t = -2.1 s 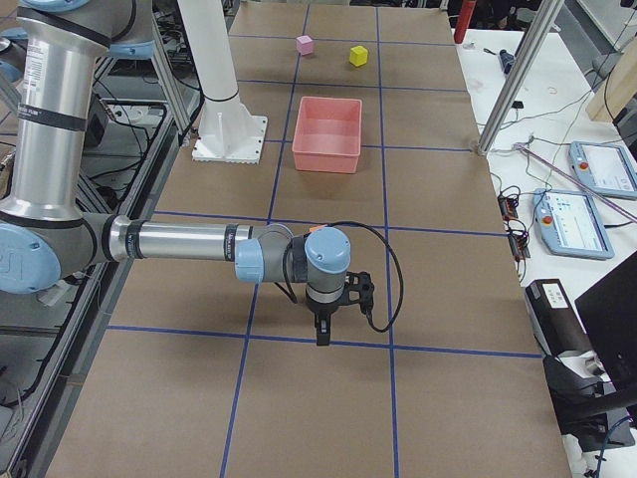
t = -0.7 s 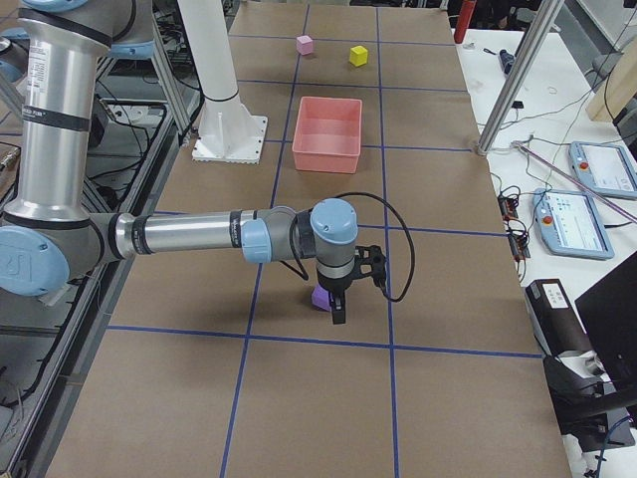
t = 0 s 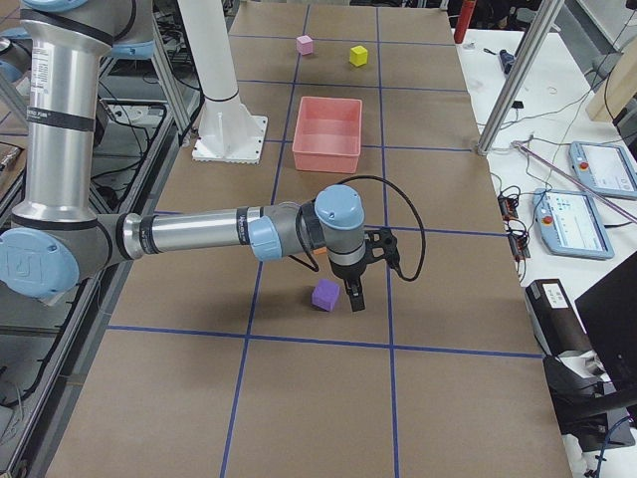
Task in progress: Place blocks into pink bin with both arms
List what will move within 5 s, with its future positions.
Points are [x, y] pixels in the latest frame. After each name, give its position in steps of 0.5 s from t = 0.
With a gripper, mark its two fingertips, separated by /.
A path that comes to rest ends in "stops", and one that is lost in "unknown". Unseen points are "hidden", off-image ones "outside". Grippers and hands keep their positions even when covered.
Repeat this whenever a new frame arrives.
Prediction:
robot's left gripper: outside [371, 20]/[359, 26] [365, 44]/[353, 50] [363, 50]/[351, 56] [362, 50]/[350, 56] [362, 49]/[350, 55] [364, 48]/[352, 53] [368, 48]/[357, 55] [365, 50]/[354, 56] stops

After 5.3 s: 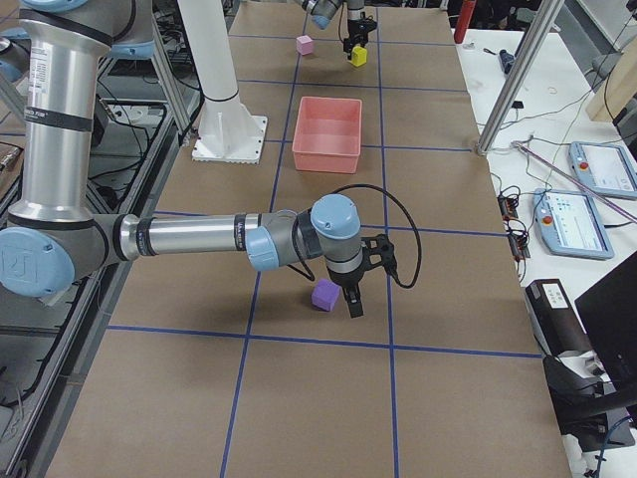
yellow block: [358, 56] [359, 56] [360, 57] [351, 75] [334, 108] [322, 134] [321, 143] [320, 145] [320, 145] [320, 145] hidden
orange block: hidden hidden hidden hidden hidden [320, 239] [320, 239] [320, 239] [321, 239] [321, 239] [327, 219]
robot's left gripper: [361, 56]/[350, 62] [361, 58]/[353, 62] [364, 52]/[357, 56] [357, 75]/[353, 79] [337, 99]/[332, 105] [329, 100]/[321, 110] [333, 84]/[323, 95] [333, 83]/[324, 94] [333, 84]/[324, 95] [334, 84]/[324, 95] [347, 68]/[336, 78]
robot's right gripper: [348, 280]/[356, 312] [348, 279]/[357, 312] [350, 277]/[359, 309] [351, 274]/[361, 306] [354, 265]/[361, 297] [355, 239]/[364, 268] [344, 214]/[350, 239] [329, 211]/[333, 234] [322, 221]/[326, 244] [319, 231]/[323, 252] [320, 221]/[323, 235]

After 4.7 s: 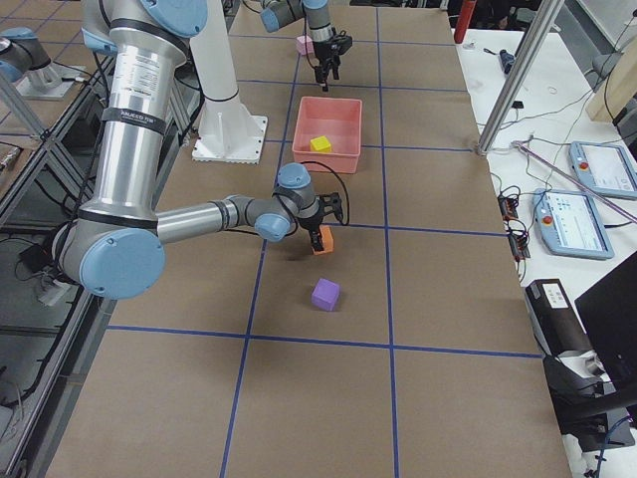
orange block: [321, 239] [330, 209] [339, 179] [342, 134] [342, 121] stops
robot's left gripper: [336, 82]/[326, 93] [352, 57]/[340, 67] [353, 36]/[340, 45] [339, 30]/[327, 38] [328, 23]/[316, 29] [322, 19]/[310, 24] [321, 19]/[308, 25] [317, 20]/[311, 26] [311, 22]/[310, 28] [305, 29]/[306, 36] [304, 35]/[306, 43]
robot's right gripper: [319, 231]/[322, 251] [323, 211]/[325, 226] [338, 168]/[339, 183] [344, 124]/[341, 137] [342, 104]/[338, 115] [337, 95]/[330, 111] [335, 94]/[331, 112] [351, 104]/[349, 122] [369, 123]/[372, 141] [377, 135]/[385, 153] [379, 138]/[389, 155]

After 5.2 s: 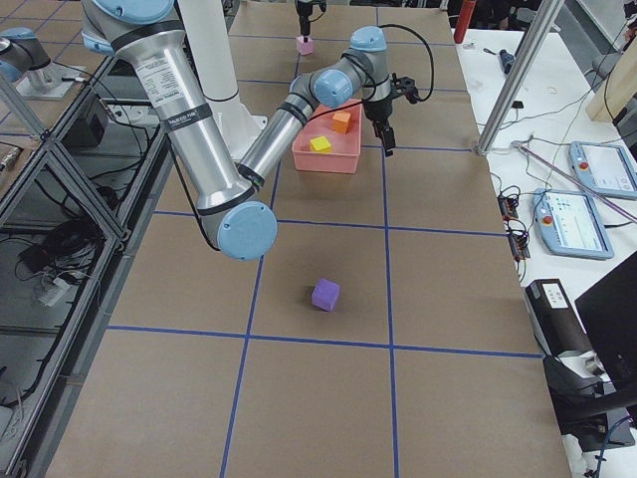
pink block: [305, 45] [305, 45] [304, 45] [303, 44] [307, 45] [323, 62] [335, 103] [334, 133] stops
robot's left gripper: [303, 36]/[305, 44] [303, 41]/[306, 49] [304, 47]/[306, 55] [302, 47]/[303, 53] [306, 48]/[307, 53] [327, 66]/[328, 71] [339, 97]/[340, 104] [339, 101]/[339, 112] [338, 102]/[337, 113] [333, 105]/[332, 116] [332, 106]/[330, 117]
robot's right gripper: [379, 138]/[389, 156] [380, 140]/[389, 158] [380, 141]/[390, 159] [380, 142]/[390, 160] [379, 152]/[389, 170] [375, 180]/[386, 200] [367, 224]/[379, 248] [342, 263]/[348, 291] [336, 284]/[330, 315] [337, 288]/[328, 317] [331, 280]/[322, 308]

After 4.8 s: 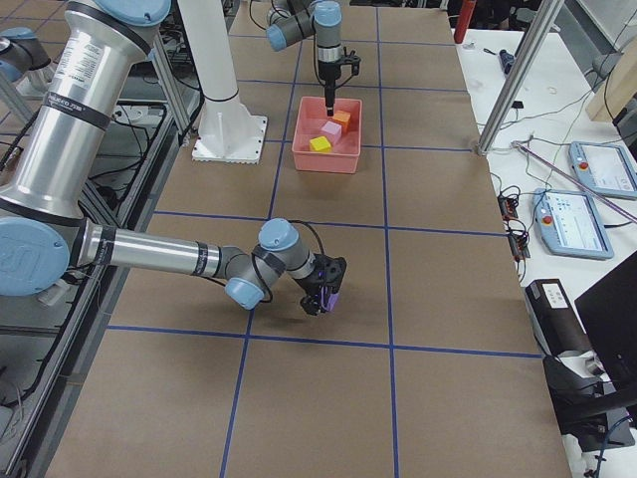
purple block: [325, 295] [325, 295] [325, 295] [325, 295] [327, 294] [328, 292] [334, 272] [344, 233] [343, 200] [342, 167] [342, 139]
robot's left gripper: [332, 106]/[330, 117] [332, 106]/[330, 117] [332, 106]/[330, 117] [332, 106]/[331, 117] [333, 106]/[331, 117] [339, 104]/[335, 115] [352, 85]/[346, 96] [366, 55]/[356, 65] [374, 23]/[363, 32] outside/[360, 8] outside/[357, 5]
robot's right gripper: [334, 283]/[324, 311] [330, 280]/[320, 307] [328, 279]/[318, 306] [327, 277]/[317, 302] [324, 282]/[314, 307] [324, 289]/[318, 306] [333, 270]/[329, 286] [344, 220]/[342, 237] [359, 164]/[357, 179] [349, 117]/[346, 130] [340, 104]/[336, 119]

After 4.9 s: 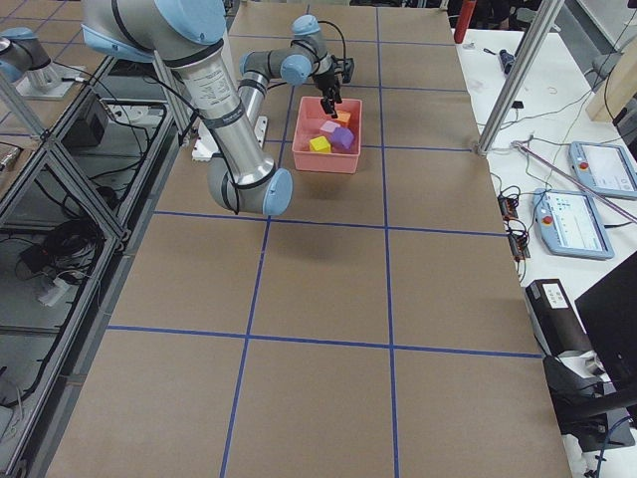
purple block: [341, 138] [343, 144] [345, 151] stops
robot's left gripper: outside/[357, 5] outside/[357, 2] outside outside stops
robot's right gripper: [340, 105]/[336, 119] [358, 106]/[357, 124] [384, 138]/[389, 157] [389, 207]/[401, 231] [359, 271]/[367, 302] [336, 298]/[339, 333] [330, 305]/[333, 340] stops

